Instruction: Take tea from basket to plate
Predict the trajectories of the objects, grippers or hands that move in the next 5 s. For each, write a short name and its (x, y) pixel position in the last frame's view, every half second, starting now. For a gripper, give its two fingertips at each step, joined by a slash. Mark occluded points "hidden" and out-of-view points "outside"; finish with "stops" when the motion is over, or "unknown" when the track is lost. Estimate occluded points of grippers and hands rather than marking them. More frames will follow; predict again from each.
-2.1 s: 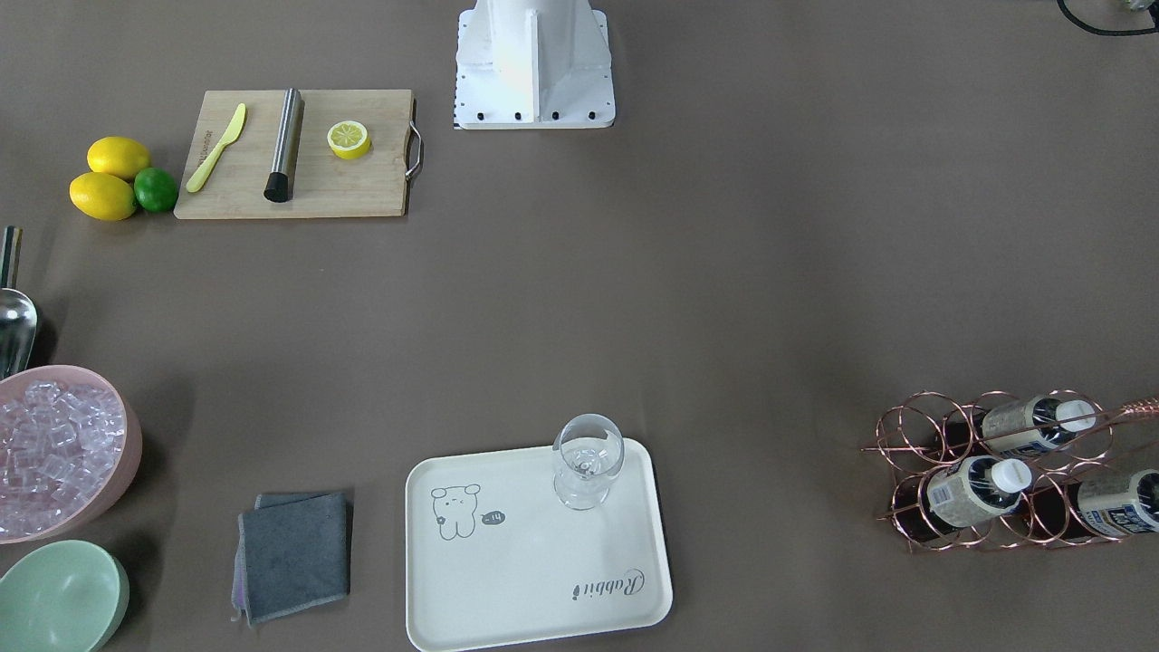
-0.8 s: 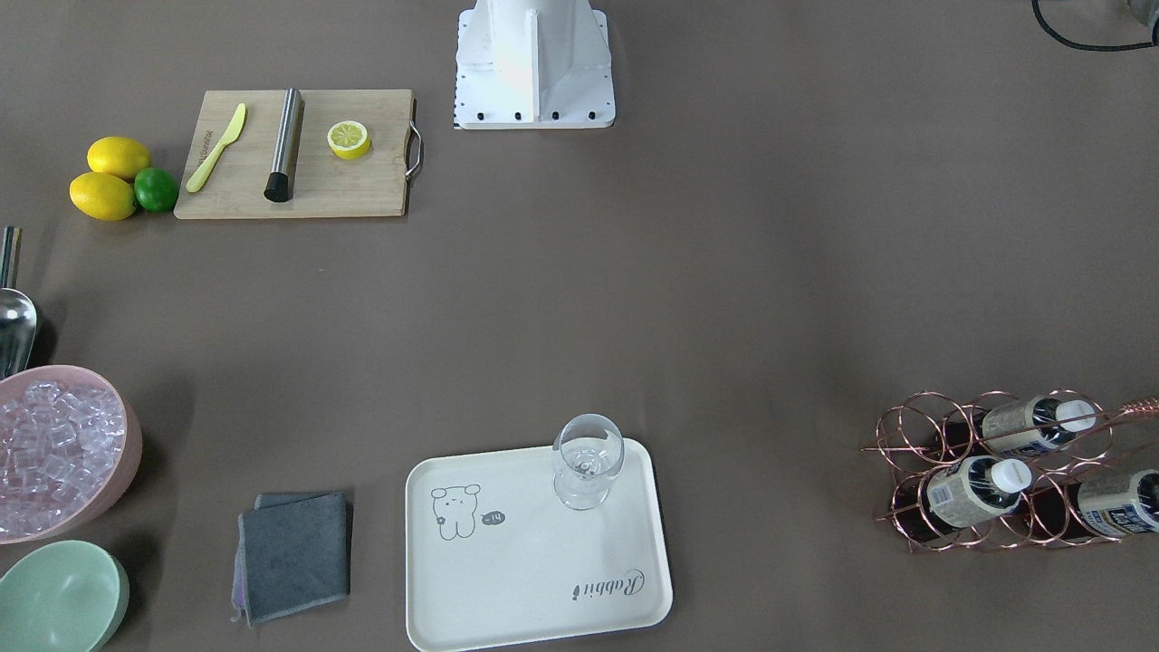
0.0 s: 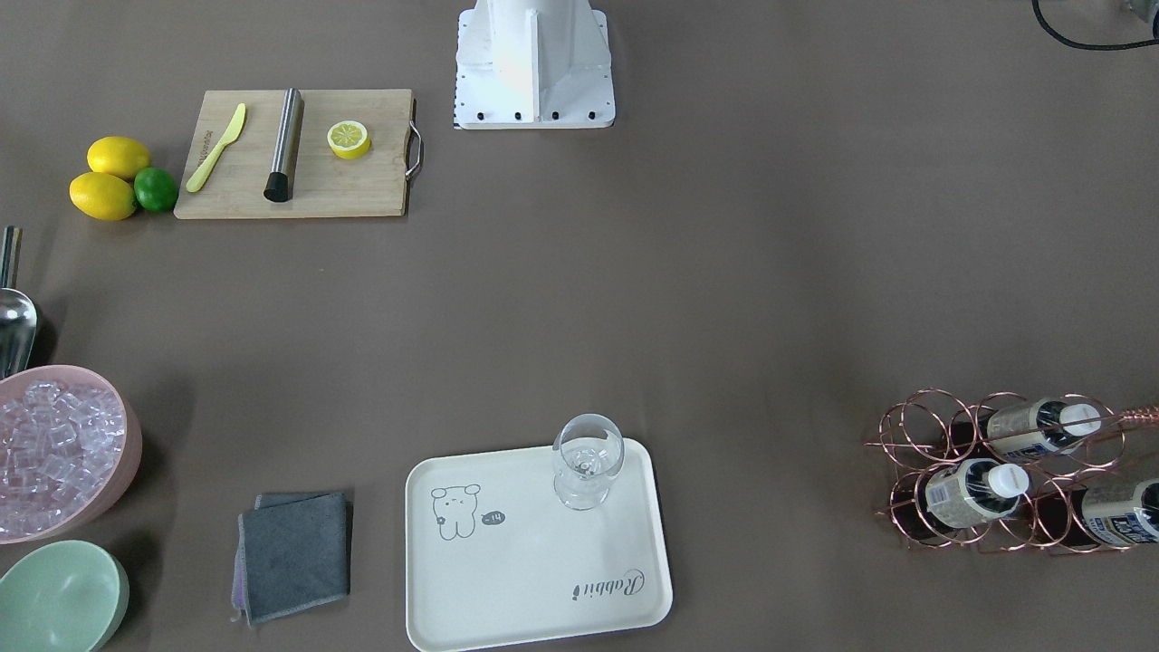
copper wire basket: (1007, 469) (1007, 400) (1005, 331) (982, 258) (874, 250) (814, 245) (755, 240) (697, 236) (654, 244) (612, 252) (572, 259)
tea bottle with white cap: (958, 498) (956, 431) (951, 364) (919, 300) (814, 292) (753, 289) (693, 287) (634, 285) (594, 291) (554, 297) (515, 302)
tea bottle with white cap: (1023, 429) (1029, 358) (1031, 286) (1002, 215) (890, 208) (828, 207) (765, 206) (704, 205) (660, 212) (617, 219) (575, 224)
tea bottle with white cap: (1110, 514) (1113, 450) (1114, 382) (1096, 304) (979, 301) (916, 291) (853, 282) (791, 274) (746, 277) (701, 280) (659, 282)
robot's left gripper: outside outside outside (1156, 150)/outside (1042, 140)/(1049, 160) (955, 136)/(962, 155) (828, 133)/(832, 152) (749, 128)/(753, 146) (695, 143)/(697, 161) (632, 166)/(635, 184) (600, 169)/(603, 186)

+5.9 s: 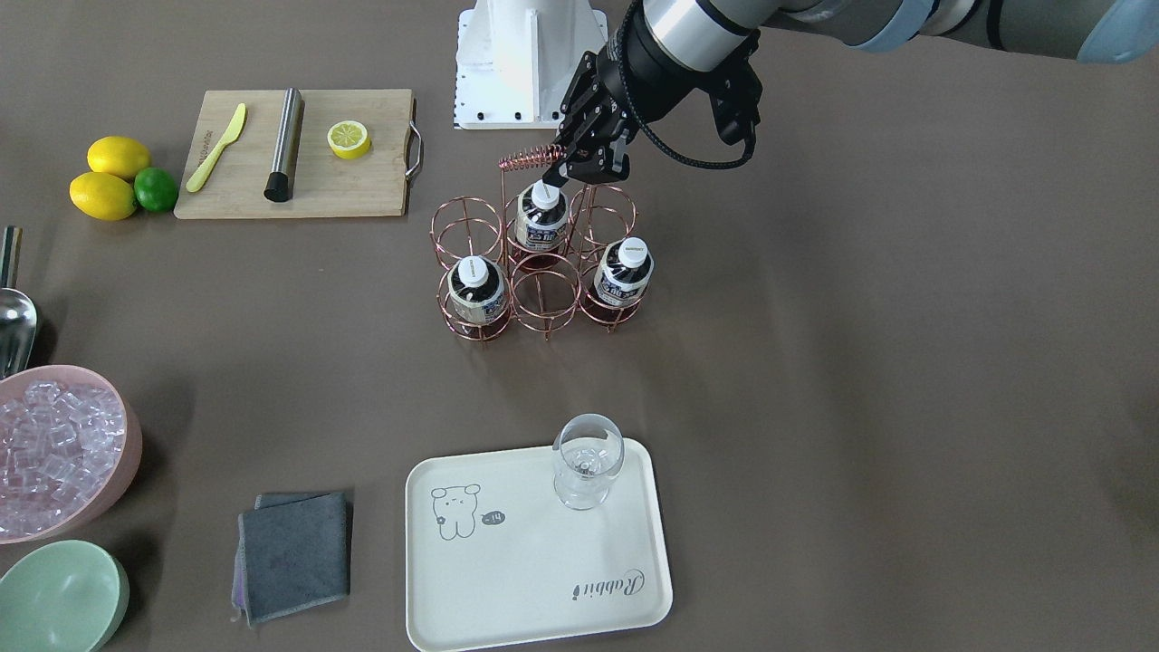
robot's right gripper: outside outside outside outside outside (15, 275)/outside (245, 292)/(171, 283) (410, 305)/(335, 288) (485, 300)/(409, 280) (513, 302)/(440, 282) (508, 297)/(452, 281)

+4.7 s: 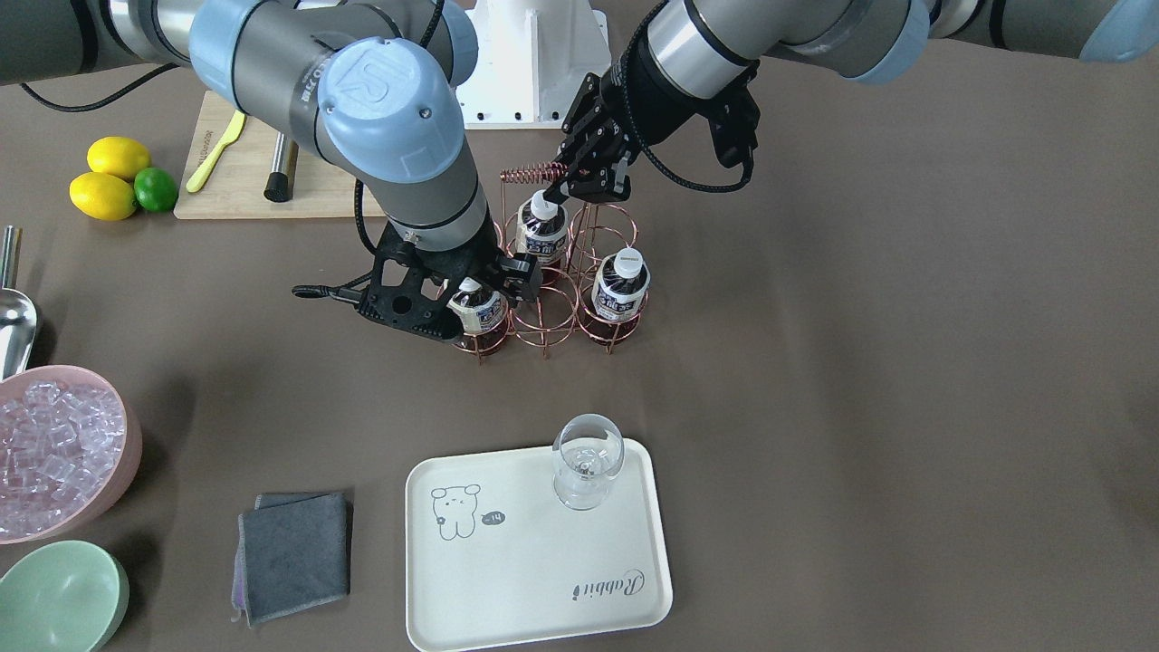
copper wire basket: (538, 266) (538, 266) (539, 266) (541, 266) (540, 270) (537, 274) (535, 278) (556, 254) (581, 225) (666, 218) (758, 247)
tea bottle with white cap: (476, 306) (476, 306) (472, 290) (466, 272) (459, 317) (450, 380) (441, 442) (443, 484) (445, 523) (463, 525) (476, 524)
tea bottle with white cap: (541, 234) (541, 234) (544, 233) (546, 232) (545, 236) (542, 241) (540, 246) (562, 222) (588, 194) (674, 189) (766, 217)
tea bottle with white cap: (618, 292) (618, 292) (618, 292) (619, 292) (620, 294) (622, 297) (623, 300) (648, 279) (677, 254) (762, 249) (859, 278)
robot's left gripper: (550, 183)/(551, 200) (550, 184)/(552, 201) (552, 187)/(553, 204) (552, 188)/(553, 205) (552, 189)/(554, 206) (552, 190)/(554, 207) (561, 191)/(563, 208) (580, 160)/(582, 179) (638, 117)/(641, 136) (745, 97)/(750, 115) (862, 123)/(867, 142)
robot's right gripper: (514, 300)/(444, 279) (506, 297)/(451, 281) (489, 290)/(461, 283) (477, 247)/(448, 240) (456, 215)/(425, 209) (407, 291)/(372, 287) (428, 418)/(393, 414) (429, 476)/(395, 473) (433, 507)/(400, 504) (451, 513)/(417, 510) (470, 508)/(437, 505)

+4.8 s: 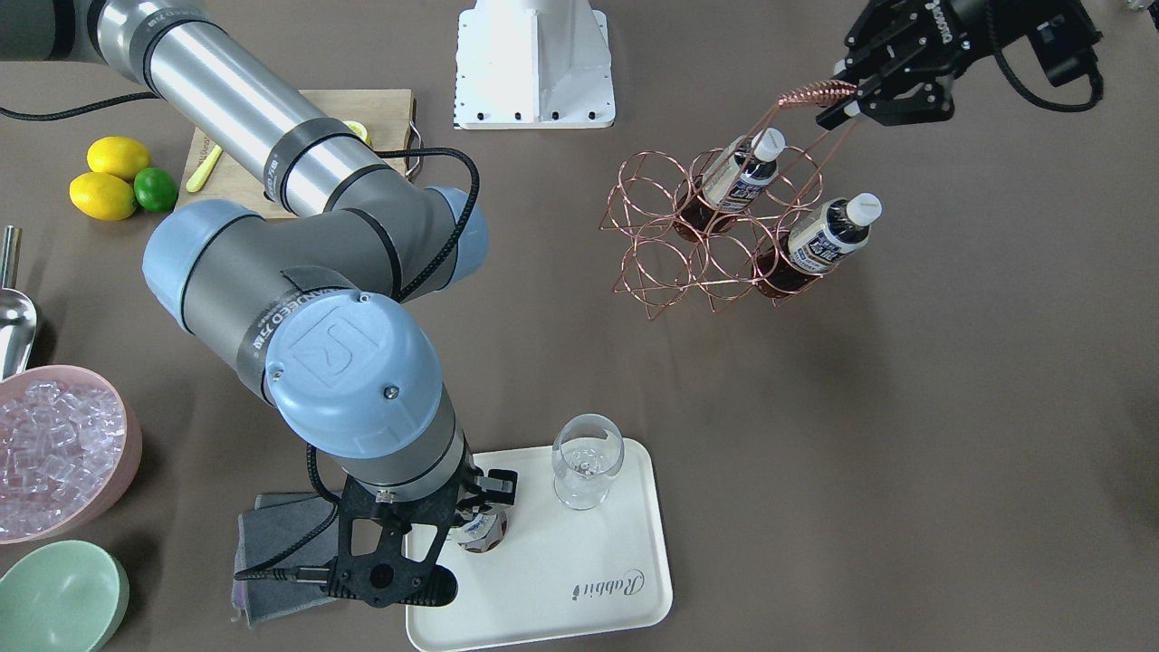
copper wire basket: (719, 214) (822, 300) (887, 358) (934, 400) (974, 432) (992, 435) (1010, 439) (1016, 441) (1014, 444) stops
tea bottle with white cap: (728, 187) (830, 268) (895, 322) (944, 362) (987, 391) (1007, 397) (1027, 403) (1033, 406) (1029, 406) (1022, 407) (1015, 407)
tea bottle with white cap: (815, 246) (931, 329) (995, 392) (1036, 440) (1076, 471) (1090, 478) (1104, 486) stops
robot's left gripper: (811, 104)/(816, 122) (935, 164)/(942, 183) (1012, 254)/(1020, 274) (1086, 321)/(1095, 343) outside outside outside outside outside stops
robot's right gripper: (465, 510)/(432, 507) (484, 507)/(425, 503) (514, 480)/(421, 476) (431, 372)/(341, 375) (224, 259)/(136, 269) (27, 187)/outside outside outside outside outside outside

